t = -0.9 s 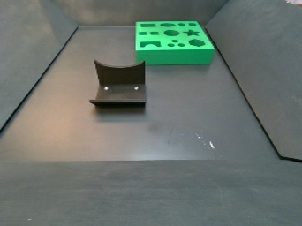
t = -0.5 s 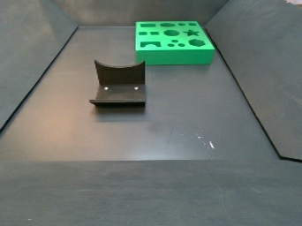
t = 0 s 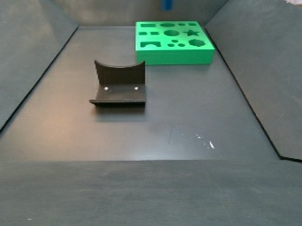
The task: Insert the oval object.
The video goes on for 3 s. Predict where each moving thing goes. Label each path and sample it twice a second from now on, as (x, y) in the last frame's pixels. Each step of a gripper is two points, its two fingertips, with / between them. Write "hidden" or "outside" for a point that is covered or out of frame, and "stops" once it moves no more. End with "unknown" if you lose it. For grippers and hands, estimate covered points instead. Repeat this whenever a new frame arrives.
blue oval peg: (168, 1) (169, 4) (170, 8) (170, 10) (168, 10) (168, 13) (172, 20)
robot gripper: outside outside (173, 7)/(169, 4) (171, 8)/(170, 6) (168, 8)/(167, 5) (168, 12)/(168, 9) (172, 18)/(172, 15)

